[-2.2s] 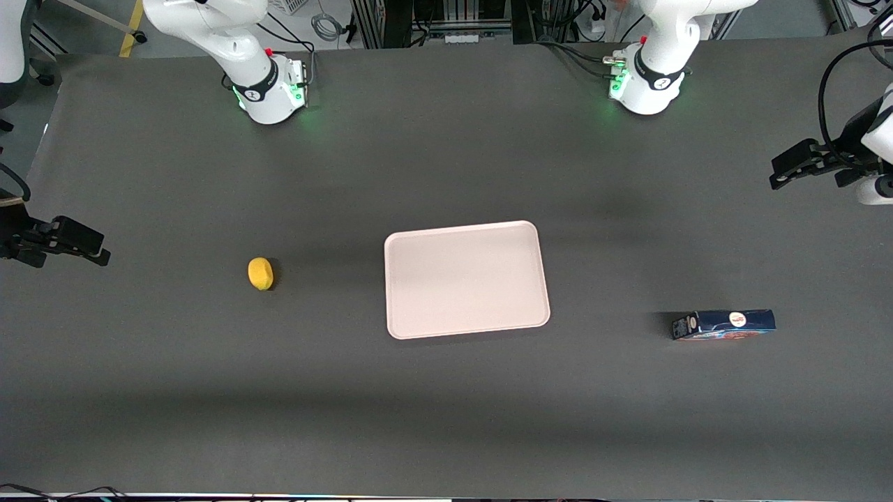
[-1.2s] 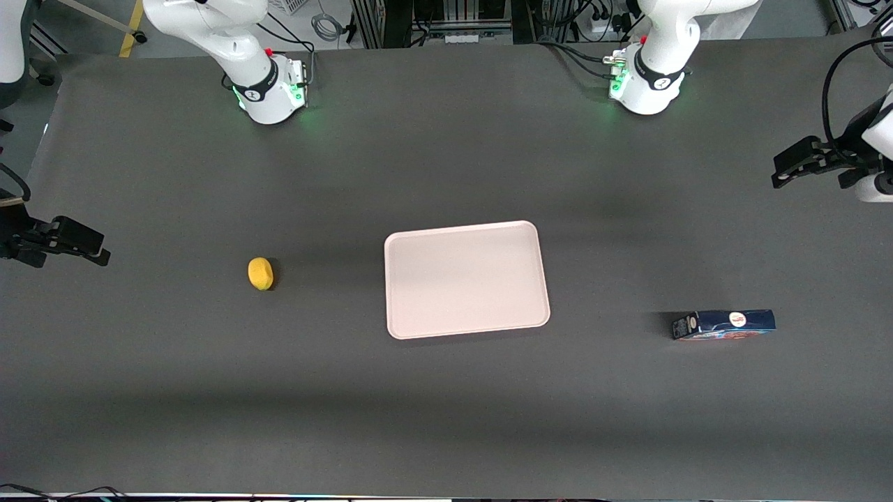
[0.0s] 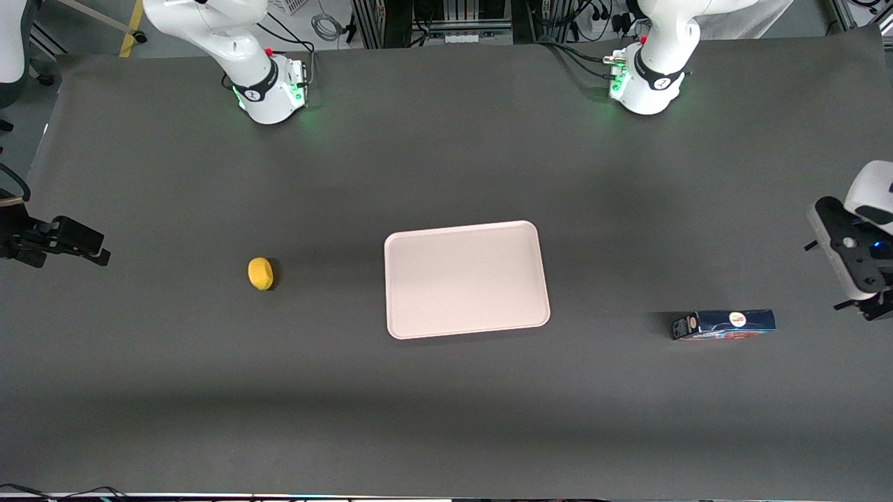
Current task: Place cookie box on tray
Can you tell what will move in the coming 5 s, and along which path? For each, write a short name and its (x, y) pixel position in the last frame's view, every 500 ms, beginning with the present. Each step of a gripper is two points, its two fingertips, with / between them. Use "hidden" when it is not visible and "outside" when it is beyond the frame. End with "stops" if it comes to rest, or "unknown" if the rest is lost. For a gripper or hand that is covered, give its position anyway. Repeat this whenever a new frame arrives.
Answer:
dark blue cookie box: (723, 325) (723, 325) (723, 325) (723, 325) (723, 325) (723, 325) (723, 325) (723, 325) (723, 325) (724, 327) (742, 331)
right gripper: (805, 250)/(834, 308) (776, 275)/(796, 332) (755, 298)/(769, 355) (740, 300)/(750, 356) (733, 297)/(741, 351) (727, 294)/(734, 346) (726, 292)/(731, 343) (724, 296)/(729, 344) (721, 302)/(724, 344) (723, 309)/(727, 338) (750, 315)/(755, 338)

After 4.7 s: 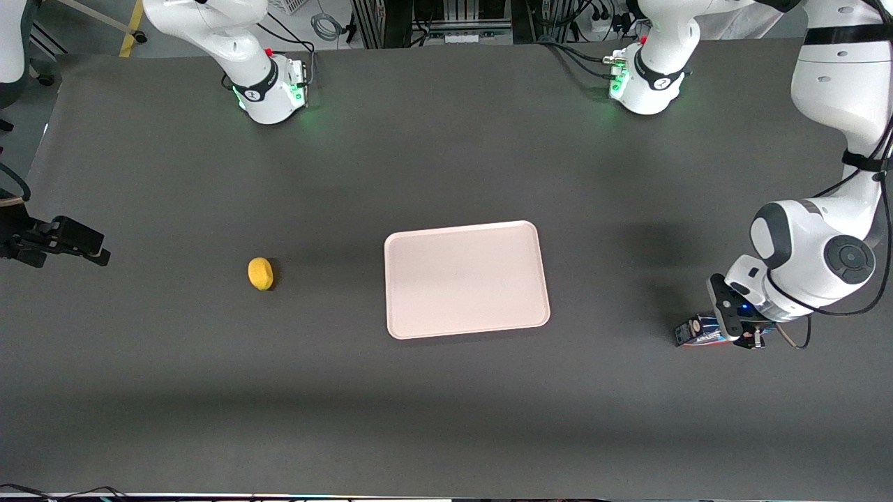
dark blue cookie box: (726, 328) (753, 333) (796, 316) (800, 311) (710, 299) (608, 268) (550, 256) (530, 253) (525, 254) stops
right gripper: (726, 312)/(730, 335) (768, 317)/(773, 340) (821, 297)/(828, 319) (825, 286)/(837, 307) (716, 269)/(738, 281) (598, 250)/(623, 252) (538, 247)/(561, 245) (519, 247)/(541, 245) (514, 249)/(536, 248) stops

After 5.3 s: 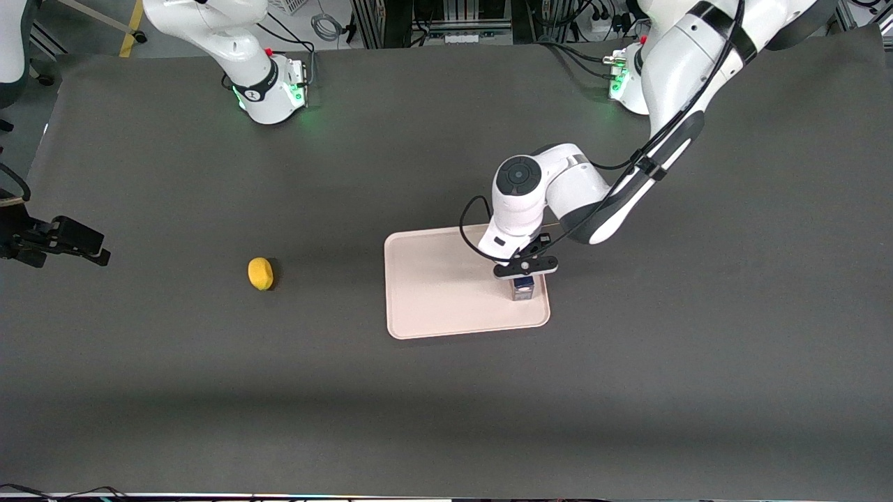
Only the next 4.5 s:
right gripper: (509, 255)/(532, 254) (502, 257)/(540, 254) (489, 260)/(548, 256) (523, 254)/(589, 254) (629, 248)/(682, 253) (763, 247)/(794, 257) (781, 212)/(839, 257) (753, 212)/(810, 250) (751, 197)/(752, 219) (756, 203)/(757, 224)

